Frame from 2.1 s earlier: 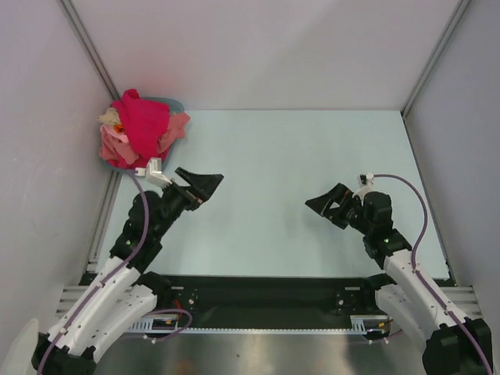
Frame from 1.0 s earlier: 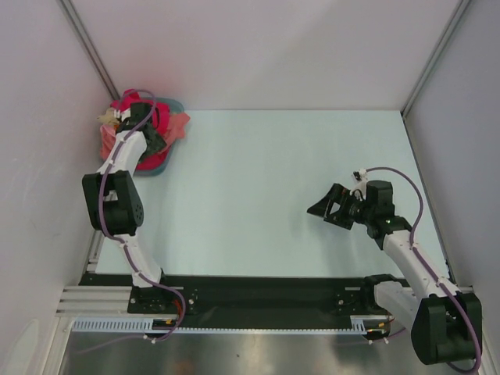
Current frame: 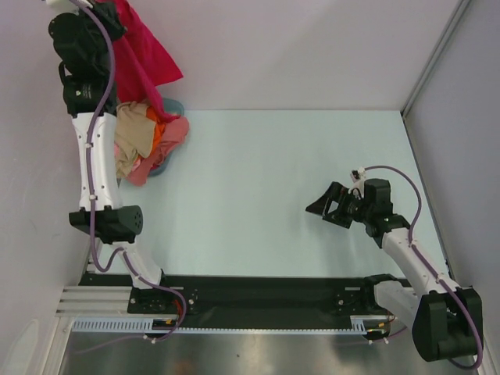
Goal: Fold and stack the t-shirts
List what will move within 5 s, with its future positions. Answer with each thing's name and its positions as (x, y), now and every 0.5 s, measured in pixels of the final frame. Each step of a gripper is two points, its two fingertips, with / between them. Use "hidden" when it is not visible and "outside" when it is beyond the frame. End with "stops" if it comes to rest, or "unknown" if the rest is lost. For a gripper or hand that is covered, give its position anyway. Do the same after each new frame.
red t-shirt: (142, 59) (170, 61) (251, 157) (262, 194) (262, 195) (285, 183) (354, 184) (325, 190) (280, 197) (270, 205) (270, 205)
robot's left gripper: (112, 3)/(112, 3) outside (265, 99)/(265, 99) (251, 178)/(251, 178) (248, 184)/(248, 184) (255, 184)/(255, 184) (278, 195)/(278, 195) (264, 198)/(264, 198) (208, 205)/(208, 205) (180, 219)/(200, 203) (205, 179)/(229, 174)
robot's right gripper: (307, 209)/(322, 217) (303, 207)/(319, 215) (301, 198)/(319, 200) (284, 227)/(304, 223) (281, 211)/(288, 208) (351, 141)/(351, 141) (475, 106)/(475, 106) (376, 44)/(376, 44) (263, 114)/(263, 114) (287, 148)/(304, 149) (343, 202)/(361, 210)

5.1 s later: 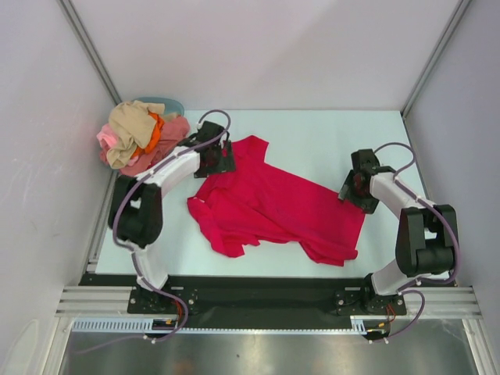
red t-shirt: (270, 205) (271, 205) (271, 204) (279, 175) (265, 187) (278, 197) (278, 174) stops
robot's left gripper: (208, 176)/(231, 171) (217, 177)/(227, 176) (211, 157)/(211, 157) (162, 120)/(162, 120) (106, 124)/(106, 124) (202, 131)/(202, 131) (202, 112)/(222, 110) (174, 170)/(194, 162) (169, 235)/(180, 228) (177, 238)/(186, 231) (182, 233)/(182, 233)
robot's right gripper: (345, 203)/(363, 211) (353, 203)/(365, 211) (364, 199)/(364, 199) (427, 135)/(427, 135) (460, 149)/(460, 149) (389, 149)/(389, 149) (365, 111)/(379, 119) (365, 171)/(382, 182) (342, 199)/(359, 210) (348, 204)/(365, 216) (356, 209)/(370, 223)

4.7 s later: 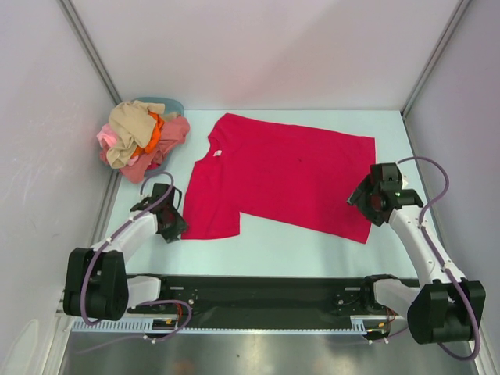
red t-shirt: (278, 174) (279, 174) (281, 174) (282, 173) (283, 175) (287, 165) (280, 126) (248, 113) (242, 191) (275, 213) (278, 198)
robot's left gripper: (178, 238)/(185, 232) (184, 230)/(184, 230) (190, 214)/(190, 214) (191, 208)/(191, 208) (189, 207)/(189, 207) (181, 172)/(181, 172) (173, 73)/(173, 73) (82, 30)/(82, 30) (85, 43)/(85, 43) (208, 94)/(208, 94) (225, 94)/(225, 94)
robot's right gripper: (351, 204)/(367, 216) (366, 223)/(375, 236) (362, 234)/(367, 244) (364, 235)/(365, 240) (367, 245)/(368, 245) (378, 198)/(378, 198) (403, 107)/(403, 107) (450, 81)/(450, 81) (433, 114)/(433, 114) (382, 148)/(382, 148) (377, 142)/(377, 142)

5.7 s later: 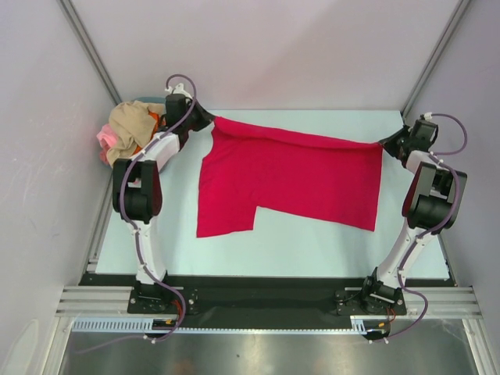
robot's left gripper: (214, 117)/(214, 117) (216, 126)/(216, 126) (215, 136)/(215, 136) (216, 118)/(216, 118) (220, 114)/(220, 114) (220, 108)/(220, 108) (220, 109)/(220, 109) (221, 110)/(221, 110) (220, 110)/(220, 110) (217, 125)/(217, 125) (212, 137)/(212, 137)
robot's right gripper: (380, 143)/(380, 143) (380, 145)/(380, 145) (380, 154)/(388, 161) (291, 137)/(298, 141) (254, 144)/(255, 145) (249, 144)/(252, 146) (243, 144)/(248, 147) (242, 140)/(247, 144) (246, 142)/(246, 142) (254, 149)/(254, 149) (253, 158)/(253, 158)

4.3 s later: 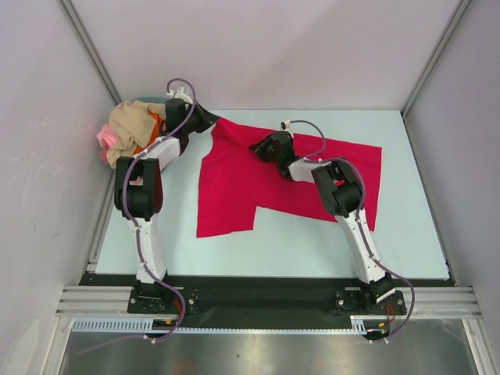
robot's left gripper: (219, 118)/(219, 118) (213, 134)/(213, 134) (212, 143)/(212, 143) (211, 149)/(211, 149) (210, 154)/(210, 154) (211, 164)/(211, 164) (211, 163)/(211, 163) (199, 171)/(210, 164) (185, 224)/(197, 216) (191, 232)/(200, 225) (200, 229)/(203, 227)
robot's right gripper: (251, 148)/(251, 148) (253, 152)/(253, 152) (259, 160)/(259, 160) (259, 160)/(259, 160) (259, 158)/(259, 158) (260, 157)/(260, 157) (261, 159)/(261, 159) (280, 162)/(286, 165) (319, 201)/(329, 206) (339, 208)/(350, 216) (343, 213)/(354, 222)

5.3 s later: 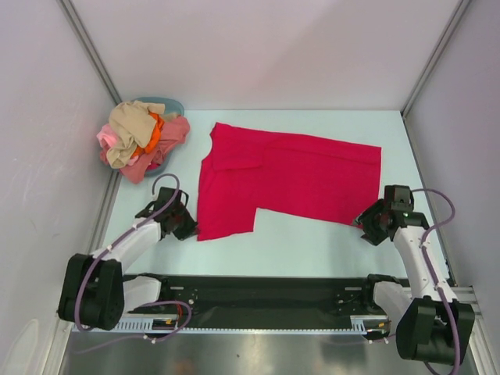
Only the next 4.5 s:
robot's left gripper: (198, 231)/(198, 231) (197, 222)/(197, 222) (198, 223)/(198, 223) (195, 223)/(195, 223) (191, 224)/(191, 224) (203, 148)/(203, 148) (211, 142)/(211, 142) stops
robot's right gripper: (354, 224)/(362, 235) (369, 224)/(374, 237) (369, 225)/(371, 230) (376, 235)/(376, 235) (380, 234)/(380, 234) (384, 194)/(384, 194) (381, 184)/(381, 184) stops

